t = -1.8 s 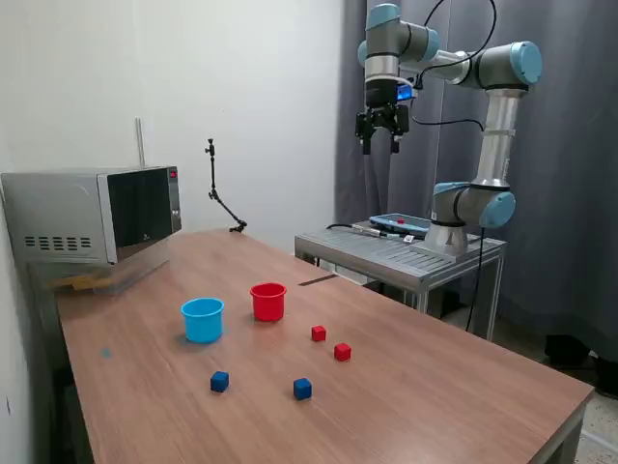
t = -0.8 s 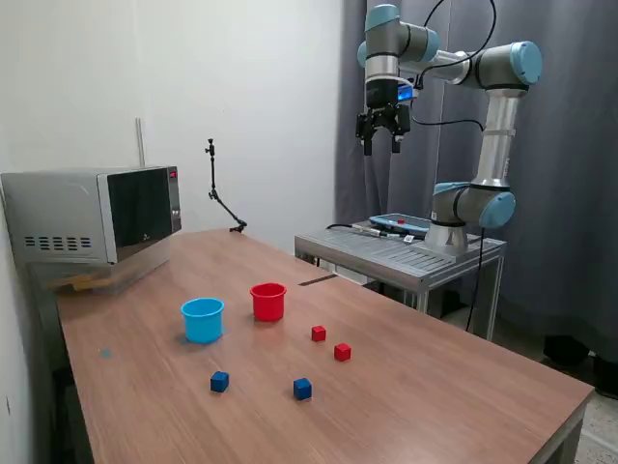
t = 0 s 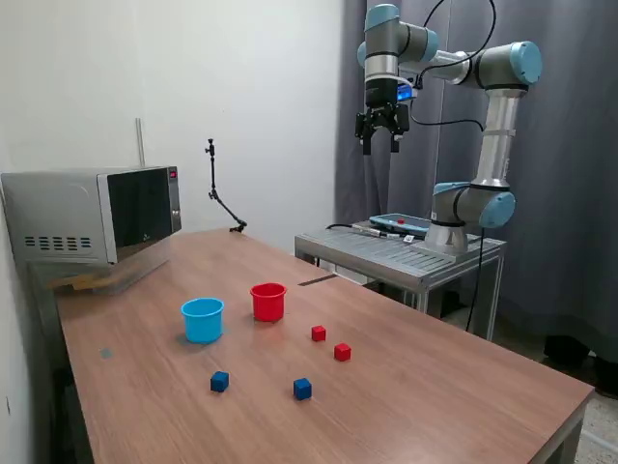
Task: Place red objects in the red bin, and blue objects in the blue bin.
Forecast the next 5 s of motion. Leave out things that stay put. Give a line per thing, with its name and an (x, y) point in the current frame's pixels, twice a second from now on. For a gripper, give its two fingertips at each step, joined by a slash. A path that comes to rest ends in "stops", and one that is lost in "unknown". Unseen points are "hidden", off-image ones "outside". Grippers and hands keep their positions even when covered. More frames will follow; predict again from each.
gripper: (368, 154)/(395, 152) (366, 154)/(393, 151) (367, 155)/(393, 152) (367, 155)/(393, 152) (367, 155)/(393, 152) (360, 162)/(385, 160) (347, 180)/(371, 179) (341, 196)/(363, 196) (339, 203)/(360, 204) (342, 225)/(364, 229) (349, 264)/(376, 271)

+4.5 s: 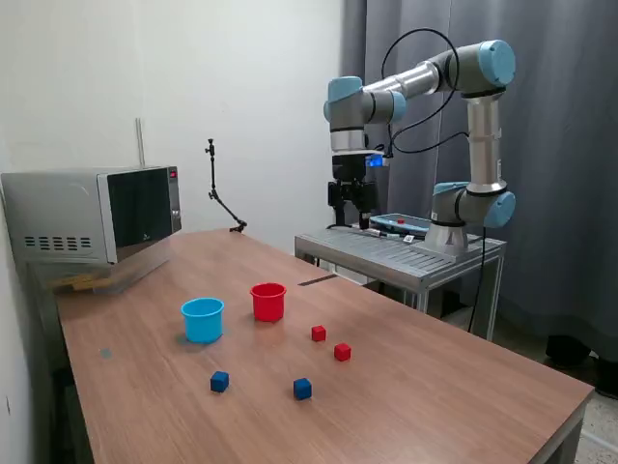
gripper: (342, 225)/(364, 229) (349, 264)/(376, 271) (345, 289)/(372, 299) (339, 303)/(369, 313) (347, 315)/(376, 327) (342, 325)/(365, 343) (340, 339)/(361, 358) (340, 340)/(361, 359) (338, 340)/(360, 358) (336, 344)/(359, 362) (336, 346)/(359, 364)

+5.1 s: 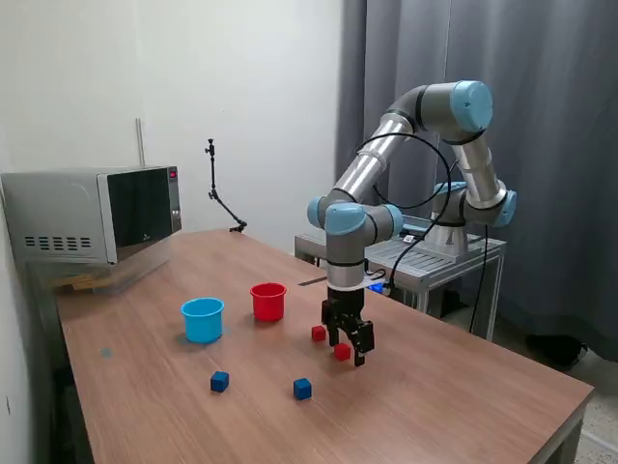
red cube: (342, 352) (342, 352) (342, 352) (343, 354) (338, 344) (315, 307) (288, 281) (276, 265) stops
gripper: (335, 345)/(359, 364) (334, 345)/(357, 363) (334, 345)/(357, 363) (346, 359)/(346, 359) (344, 355)/(344, 355) (317, 309)/(317, 309) (289, 286)/(289, 286) (276, 269)/(276, 269) stops

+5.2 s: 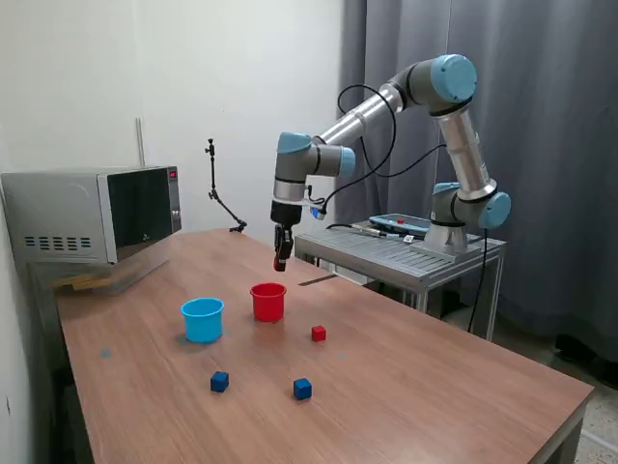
gripper: (280, 268)/(280, 268) (282, 272)/(282, 272) (282, 273)/(282, 273) (281, 274)/(281, 274) (275, 275)/(275, 275) (275, 275)/(275, 275) (275, 265)/(279, 279) (291, 275)/(301, 290) (337, 294)/(356, 311) (346, 301)/(360, 319) (336, 315)/(347, 334)

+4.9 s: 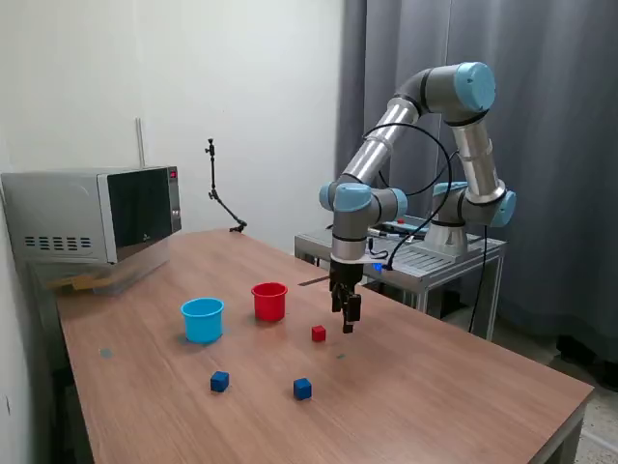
red cube: (319, 334) (319, 334) (319, 334) (319, 334) (319, 334) (319, 334) (319, 334) (319, 334) (319, 334) (313, 324) (298, 297)
gripper: (337, 313)/(348, 332) (329, 319)/(346, 337) (326, 321)/(344, 338) (319, 322)/(337, 338) (314, 326)/(332, 342) (314, 326)/(332, 343) (313, 326)/(330, 342) (313, 325)/(330, 342) (321, 338)/(321, 338) (314, 328)/(314, 328) (290, 285)/(290, 285)

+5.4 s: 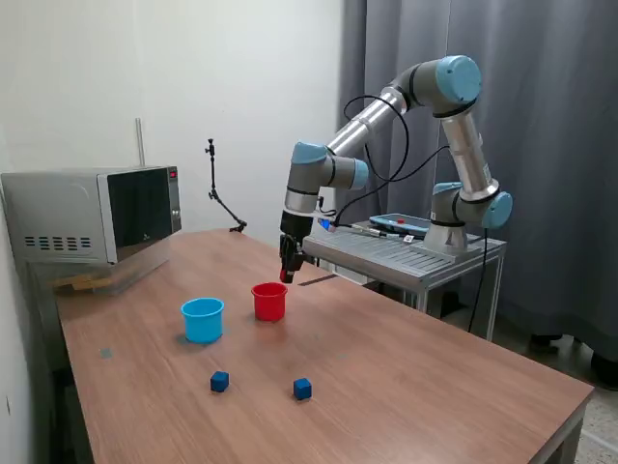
red cube: (286, 276) (277, 271) (272, 272) (272, 273) (272, 275) (273, 276) (275, 277) (277, 278) hidden hidden hidden
gripper: (286, 280)/(286, 280) (278, 275)/(278, 275) (272, 275)/(272, 275) (272, 278)/(272, 278) (271, 279)/(271, 279) (274, 280)/(274, 280) (277, 283)/(277, 283) (277, 282)/(277, 282) (275, 271)/(281, 285) (285, 273)/(297, 287) (306, 300)/(327, 318)

